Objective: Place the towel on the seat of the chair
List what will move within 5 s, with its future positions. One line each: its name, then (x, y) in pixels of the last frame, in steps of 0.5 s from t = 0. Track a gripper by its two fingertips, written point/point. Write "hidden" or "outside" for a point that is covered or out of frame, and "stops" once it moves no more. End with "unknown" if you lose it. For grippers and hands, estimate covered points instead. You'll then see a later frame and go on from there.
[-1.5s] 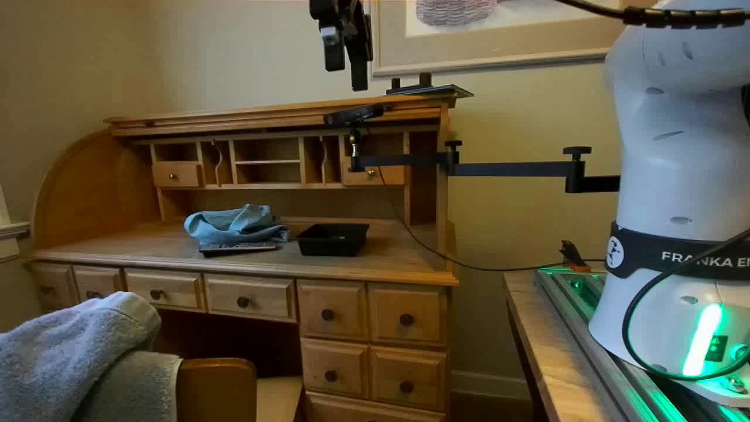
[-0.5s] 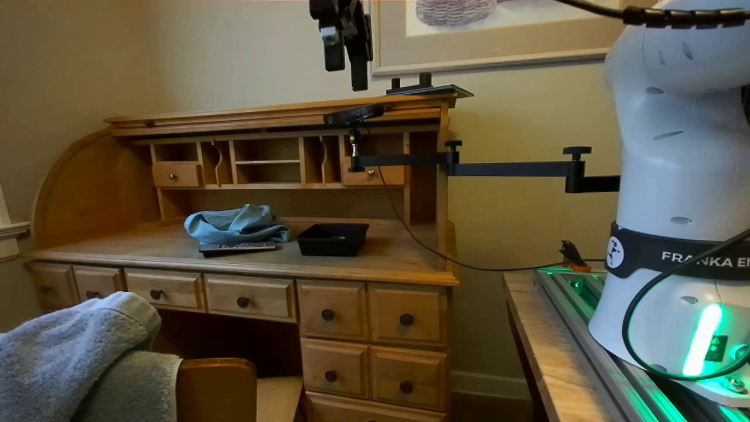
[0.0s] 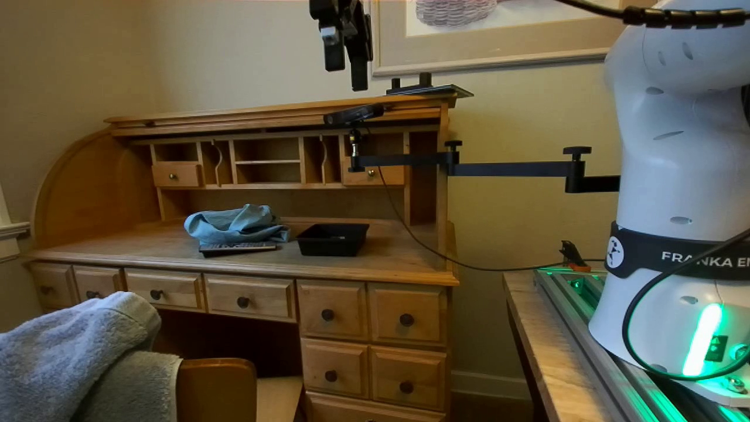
gripper: (359, 90)/(336, 73) (359, 90)/(336, 73) (359, 90)/(336, 73) (359, 90)/(336, 73) (348, 85)/(335, 66) (297, 97)/(301, 82) (283, 123)/(288, 114) (270, 154)/(273, 147) (208, 214)/(191, 210) (159, 249)/(118, 242) (132, 302)/(76, 305)

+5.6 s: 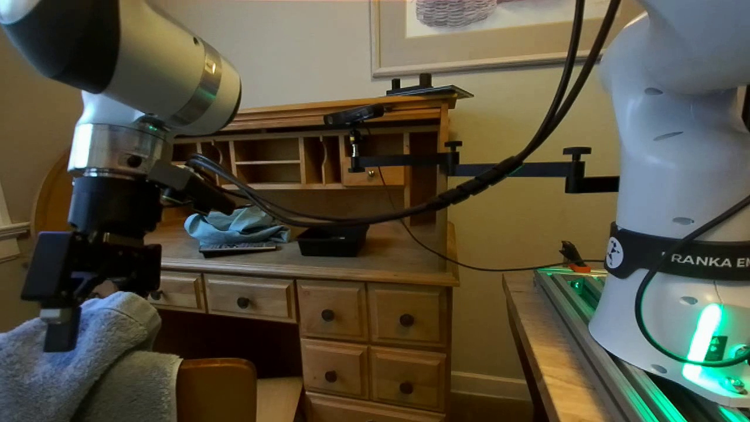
grey towel: (80, 368) (80, 370) (81, 367) (78, 361) (88, 348) (100, 332) (113, 317) (124, 304) (131, 306) (164, 318) (225, 328)
gripper: (131, 329)/(68, 348) (118, 351)/(78, 367) (101, 356)/(85, 362) (96, 347)/(82, 352) (83, 312)/(68, 315) (122, 243)/(110, 245) (167, 199)/(156, 201) (209, 183)/(201, 185) (232, 189)/(224, 191) (245, 202)/(237, 205) (260, 214)/(252, 217)

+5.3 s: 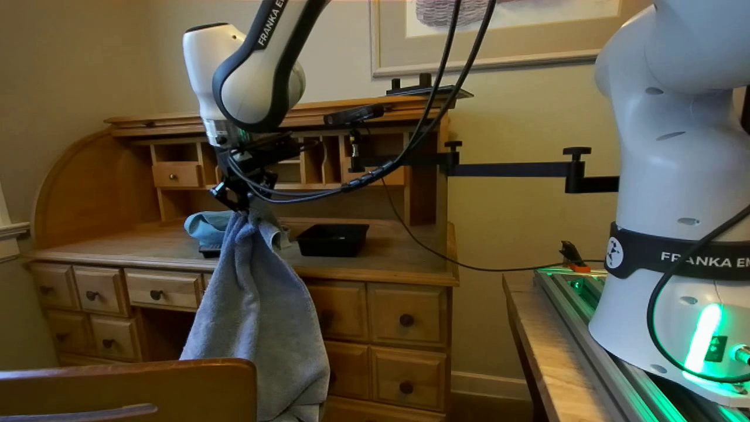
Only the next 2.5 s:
grey towel: (258, 334) (230, 334) (201, 334) (206, 348) (232, 372) (258, 396)
gripper: (258, 218)/(251, 221) (221, 210)/(212, 213) (152, 219)/(141, 221) (153, 245)/(122, 248) (172, 240)/(115, 245) (190, 224)/(135, 230)

